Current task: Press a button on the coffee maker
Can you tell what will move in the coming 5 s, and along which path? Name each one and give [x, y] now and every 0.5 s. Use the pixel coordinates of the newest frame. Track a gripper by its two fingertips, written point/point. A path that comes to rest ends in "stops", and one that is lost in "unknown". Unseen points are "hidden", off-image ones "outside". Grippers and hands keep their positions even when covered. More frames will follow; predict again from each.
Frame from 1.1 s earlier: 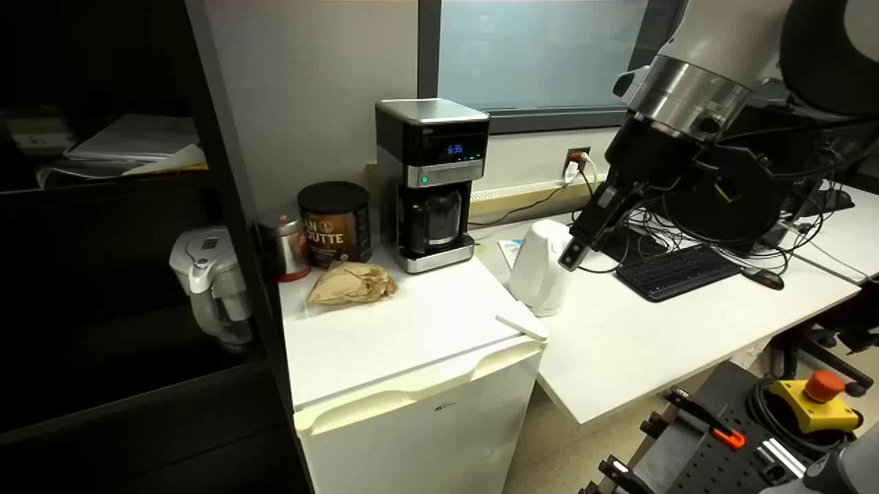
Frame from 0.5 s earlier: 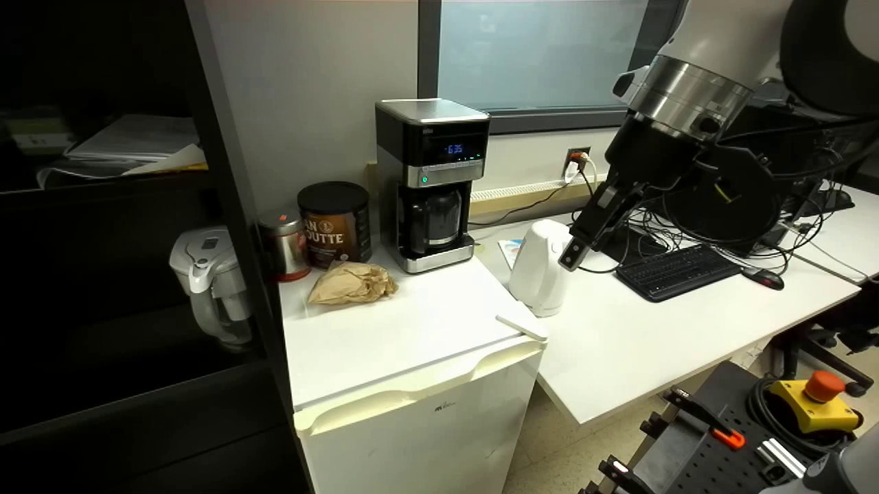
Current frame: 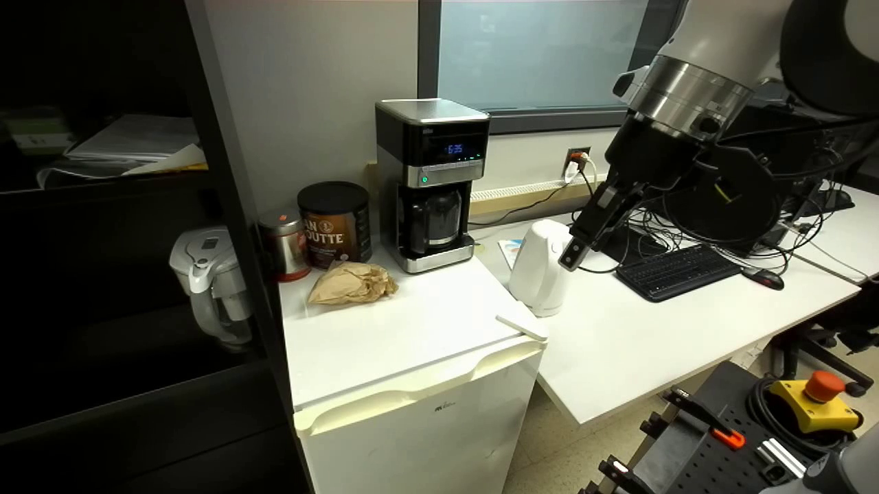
gripper: [590, 246]/[565, 264] [588, 241]/[563, 260] [582, 200]/[555, 221] [572, 182]/[548, 200] [551, 185]/[544, 190] [538, 176]/[537, 176] [530, 164]/[530, 164] [516, 164]/[516, 164] [503, 167]/[502, 167] [486, 170]/[485, 170] [473, 169]/[473, 169]

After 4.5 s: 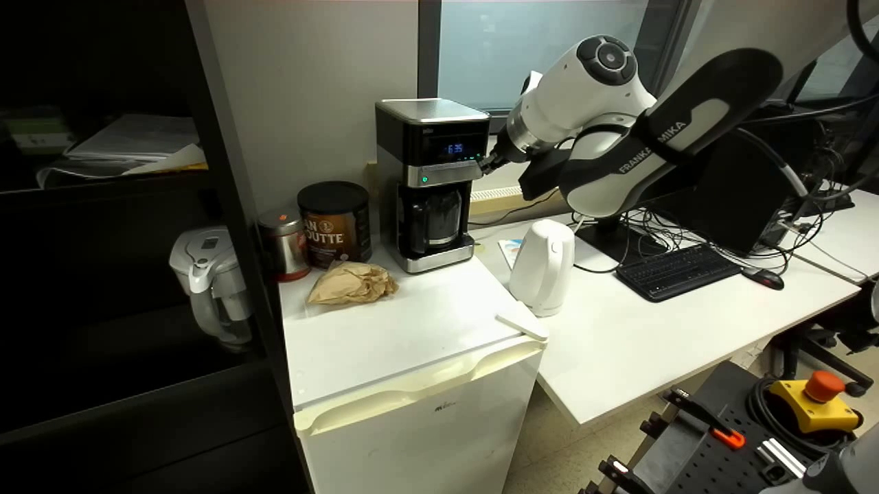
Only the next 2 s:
gripper: [485, 170]/[484, 171] [473, 169]/[472, 169] [469, 170]/[469, 171] [467, 165]/[467, 166] [479, 160]/[479, 160]

